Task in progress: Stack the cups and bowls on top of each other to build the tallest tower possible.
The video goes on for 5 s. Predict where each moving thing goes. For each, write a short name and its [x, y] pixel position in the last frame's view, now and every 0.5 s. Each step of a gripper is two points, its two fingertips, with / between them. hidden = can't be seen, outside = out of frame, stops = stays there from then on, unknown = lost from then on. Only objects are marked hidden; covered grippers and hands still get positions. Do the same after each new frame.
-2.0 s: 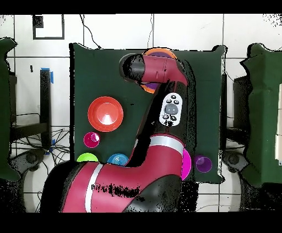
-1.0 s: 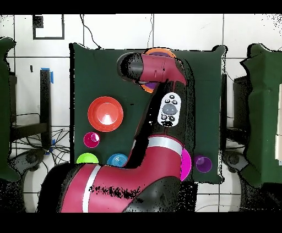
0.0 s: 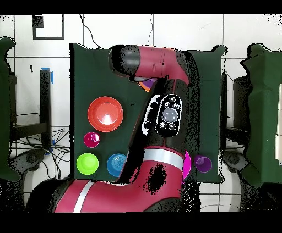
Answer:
gripper: [141, 68]/[150, 64] [134, 69]/[143, 66] [120, 79]/[129, 76] [109, 91]/[118, 89] [107, 98]/[116, 96] [105, 105]/[114, 105] [102, 113]/[110, 114] [100, 116]/[109, 117] [102, 126]/[111, 126] [118, 139]/[127, 139] [136, 150]/[145, 150]

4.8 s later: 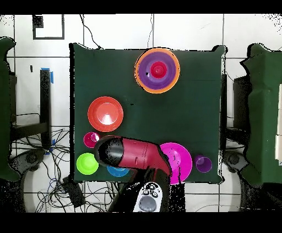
gripper: [129, 146]/[138, 146] [143, 154]/[152, 154] [154, 157]/[162, 158] [159, 157]/[167, 159] [161, 158]/[169, 161] [160, 157]/[168, 160] [153, 152]/[162, 154] [148, 150]/[156, 152] [148, 152]/[156, 154] [149, 154]/[157, 156] [154, 155]/[154, 155]

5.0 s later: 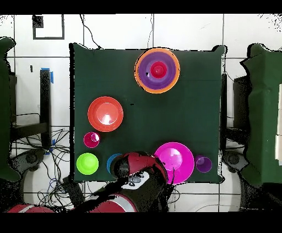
magenta plastic bowl: [174, 163] [175, 159] [176, 152] [176, 143] [175, 137] [172, 136] [172, 135] [172, 133] [170, 131] [161, 129] [161, 134]
gripper: [154, 155]/[154, 155] [156, 154]/[156, 154] [162, 150]/[162, 150] [168, 145]/[168, 145] [166, 140]/[166, 140] [158, 131]/[167, 133] [154, 130]/[163, 131] [158, 131]/[158, 131] [157, 132]/[157, 132] [154, 134]/[154, 134] [156, 141]/[156, 141]

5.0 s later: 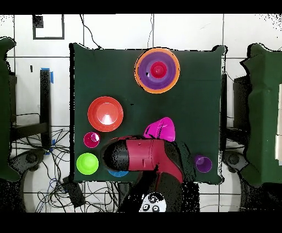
magenta plastic bowl: [161, 134] [167, 134] [149, 134] [139, 134] stops
gripper: [156, 141]/[156, 141] [164, 142]/[164, 142] [171, 138]/[171, 138] [171, 132]/[171, 132] [170, 129]/[170, 129] [164, 121]/[164, 121] [150, 116]/[150, 116] [145, 121]/[145, 121] [144, 122]/[144, 122] [137, 119]/[137, 119] [126, 118]/[126, 118]

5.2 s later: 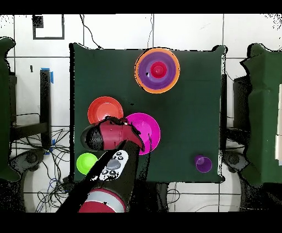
magenta plastic bowl: [139, 134] [140, 134] [143, 135] [144, 135] [144, 136] [146, 137] [150, 137] [154, 138] [161, 140] [179, 140] [193, 147]
gripper: [125, 118]/[125, 118] [125, 120]/[125, 120] [122, 121]/[130, 123] [124, 122]/[132, 124] [126, 122]/[134, 124] [130, 126]/[138, 128] [132, 127]/[138, 128] [141, 126]/[141, 126] [145, 124]/[145, 124] [163, 124]/[164, 125] [176, 129]/[176, 129]

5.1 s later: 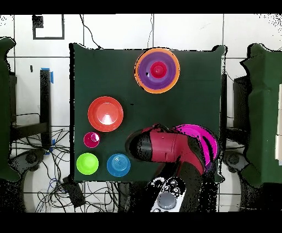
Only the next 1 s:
magenta plastic bowl: [195, 147] [191, 142] [184, 127]
gripper: [176, 130]/[177, 130] [172, 125]/[172, 125] [165, 112]/[165, 112]

